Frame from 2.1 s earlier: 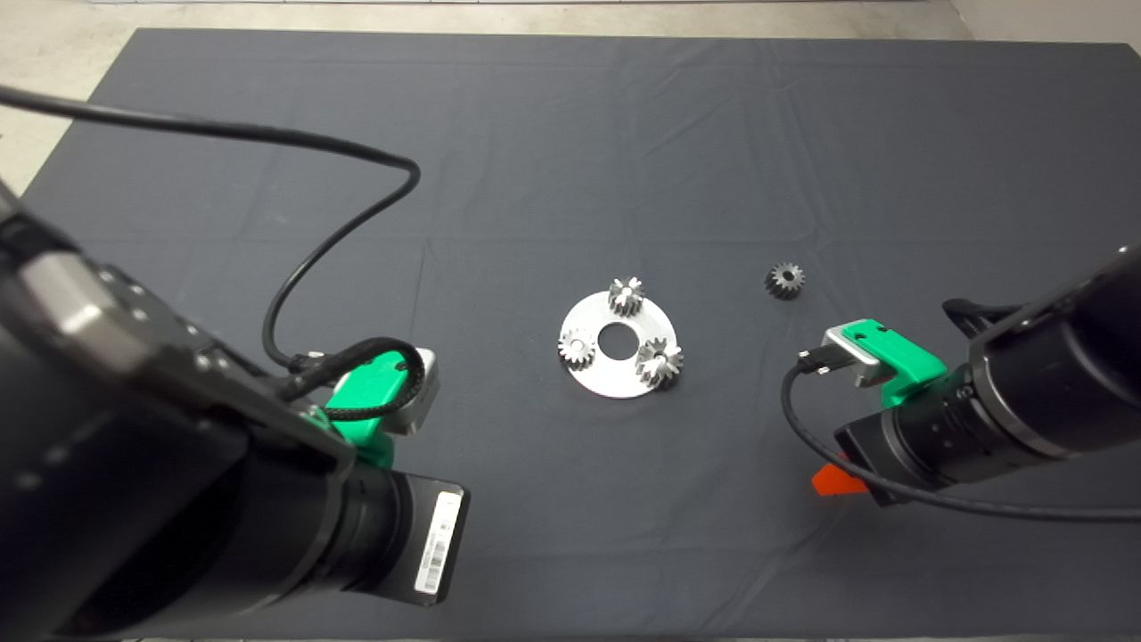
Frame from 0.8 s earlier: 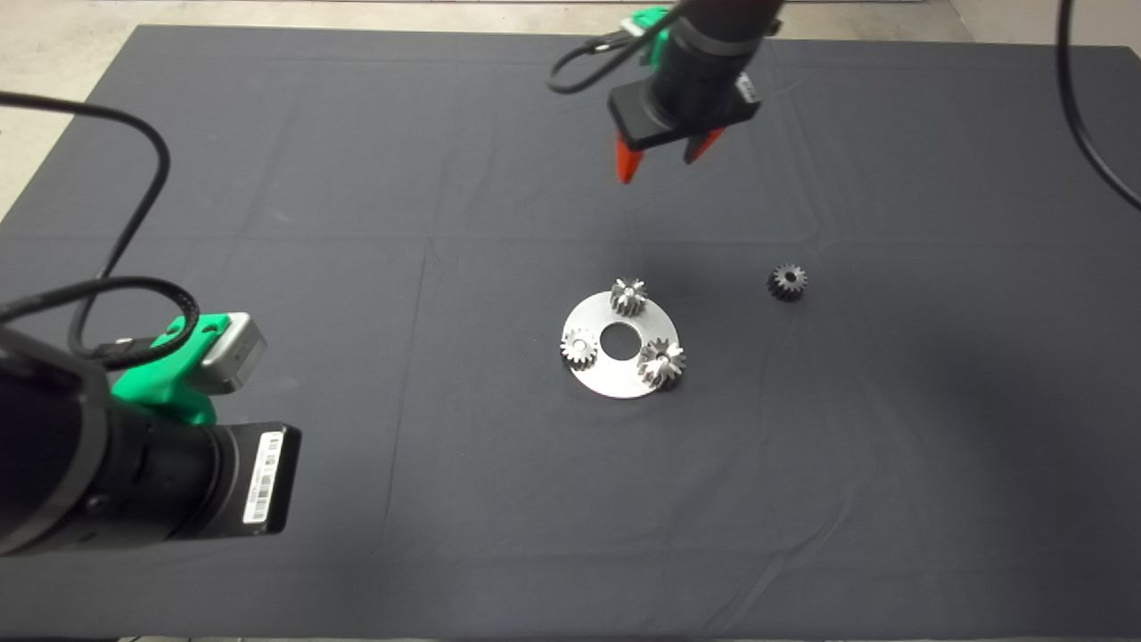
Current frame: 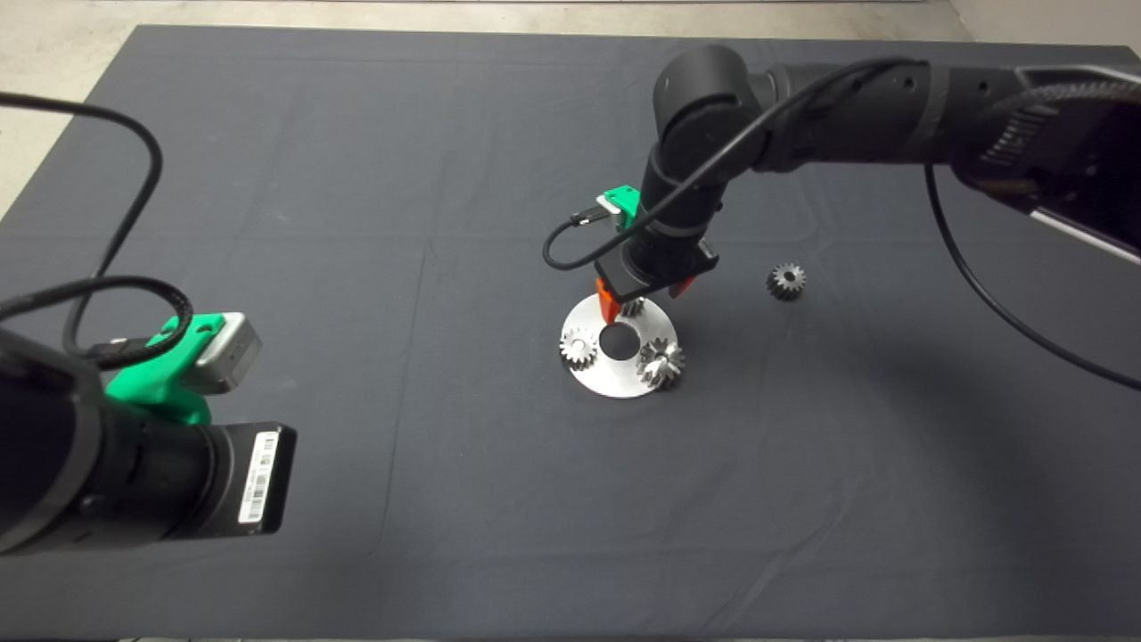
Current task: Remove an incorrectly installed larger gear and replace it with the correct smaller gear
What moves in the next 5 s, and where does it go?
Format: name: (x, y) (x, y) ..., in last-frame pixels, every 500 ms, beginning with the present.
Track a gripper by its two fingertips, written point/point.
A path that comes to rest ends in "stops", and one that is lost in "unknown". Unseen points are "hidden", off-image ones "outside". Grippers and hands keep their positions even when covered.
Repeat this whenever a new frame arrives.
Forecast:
robot's right gripper: (613, 317)/(669, 297) (614, 319)/(669, 298) (628, 346)/(681, 327) (630, 356)/(683, 338) (630, 355)/(683, 339) (626, 357)/(682, 342) (624, 359)/(681, 344) (624, 361)/(681, 347) (626, 364)/(678, 351) (632, 373)/(675, 362) (637, 372)/(674, 362)

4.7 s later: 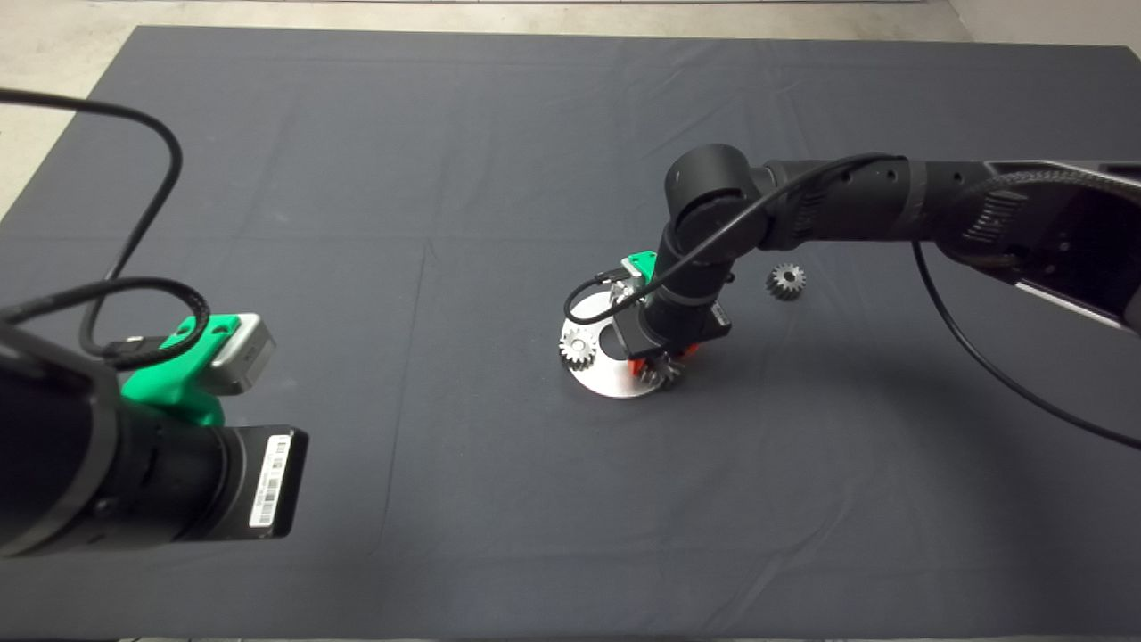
large steel gear: (660, 362) (659, 341) (658, 320) (734, 320) (862, 332) (920, 348) (925, 379) (921, 419) (916, 421) stops
robot's left gripper: (281, 505)/(283, 505) (281, 505)/(283, 505) (281, 505)/(284, 504) (295, 506)/(297, 506) (299, 507)/(301, 506) (301, 507)/(303, 507) (301, 507)/(304, 507) (301, 507)/(304, 507) (301, 507)/(304, 507) (302, 507)/(304, 507) (310, 508)/(313, 508)
robot's right gripper: (637, 372)/(675, 362) (638, 372)/(674, 363) (636, 336)/(672, 327) (709, 308)/(747, 303) (875, 323)/(916, 323) (908, 356)/(950, 355) (893, 388)/(935, 386) (898, 422)/(942, 421) (895, 424)/(948, 422) (881, 367)/(941, 362) (859, 326)/(918, 315)

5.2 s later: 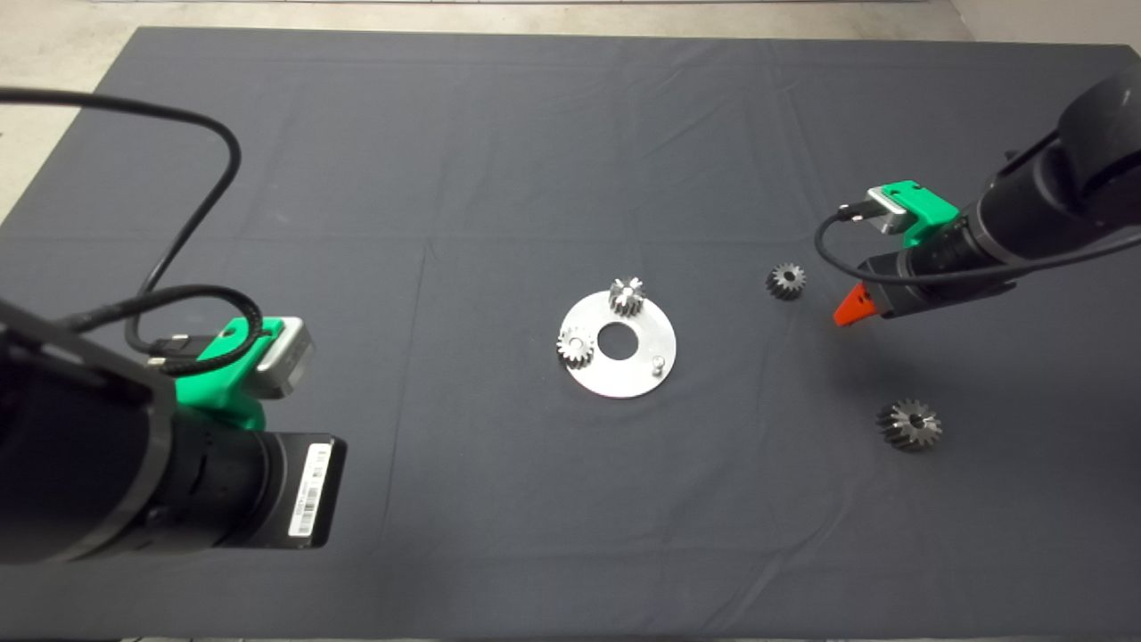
robot's left gripper: (310, 508)/(313, 508) (311, 508)/(313, 508) (320, 510)/(323, 510) (326, 512)/(328, 512) (330, 513)/(332, 513) (332, 513)/(335, 513) (333, 514)/(336, 514) (342, 513)/(344, 514) (347, 513)/(349, 513) stops
robot's right gripper: (847, 319)/(905, 307) (813, 297)/(871, 285) (794, 304)/(854, 292) (782, 300)/(841, 288) (784, 283)/(843, 270) (781, 284)/(840, 271) (770, 282)/(827, 269) (764, 280)/(820, 266) (766, 281)/(812, 270) stops

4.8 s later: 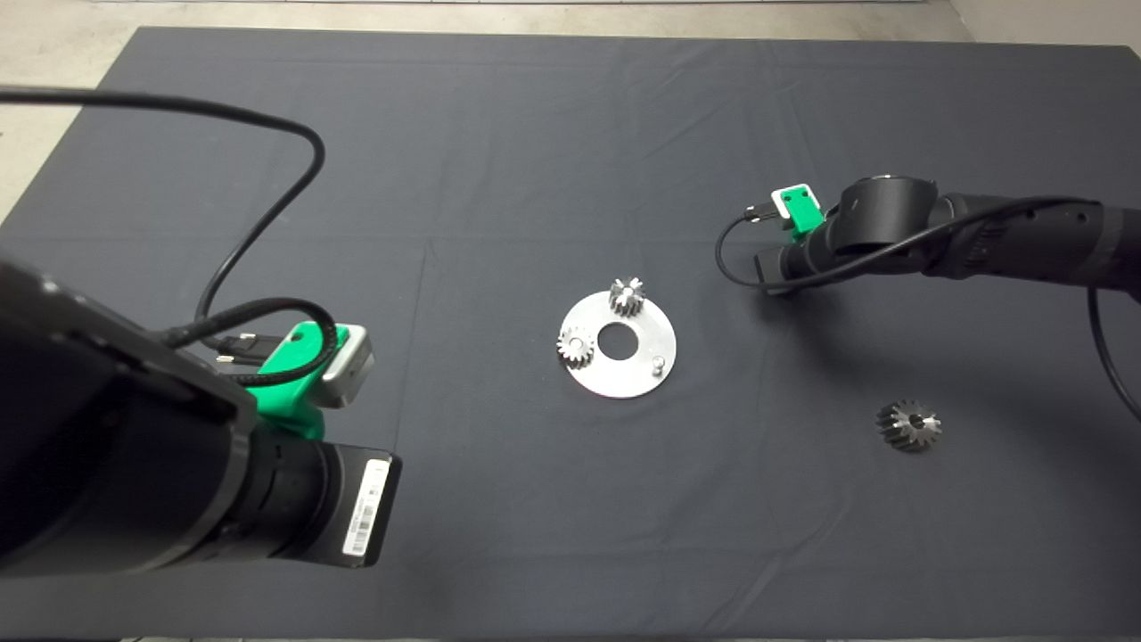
small steel gear: (786, 280) (786, 280) (786, 280) (788, 278) (794, 266) (798, 257) (754, 288) (711, 319) (686, 340) (677, 336) (667, 337)
robot's right gripper: (774, 281)/(806, 273) (774, 281)/(805, 274) (775, 281)/(804, 275) (776, 281)/(803, 275) (775, 290)/(800, 285) (791, 247)/(819, 241) (785, 244)/(814, 237) (684, 306)/(711, 297) (674, 331)/(701, 323) (666, 334)/(692, 325) (652, 330)/(678, 319)

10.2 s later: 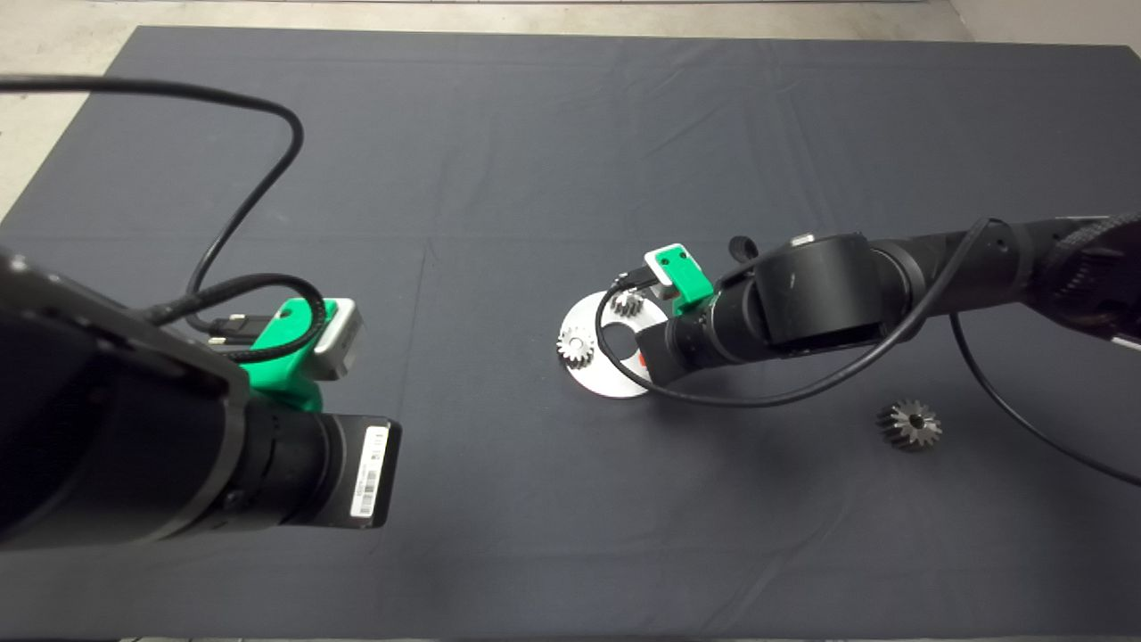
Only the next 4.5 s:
robot's left gripper: (362, 482)/(364, 482) (361, 481)/(363, 481) (371, 479)/(373, 479) (376, 479)/(378, 479) (376, 480)/(378, 480) (376, 482)/(378, 482) (377, 486)/(379, 486) (381, 489)/(383, 489) (386, 484)/(388, 484) (394, 476)/(397, 476)
robot's right gripper: (650, 354)/(674, 345) (641, 353)/(664, 344) (644, 343)/(668, 334) (656, 347)/(679, 338) (647, 348)/(671, 339) (633, 340)/(657, 331) (633, 341)/(657, 332) (631, 345)/(654, 336) (632, 341)/(655, 332) (653, 298)/(678, 289)

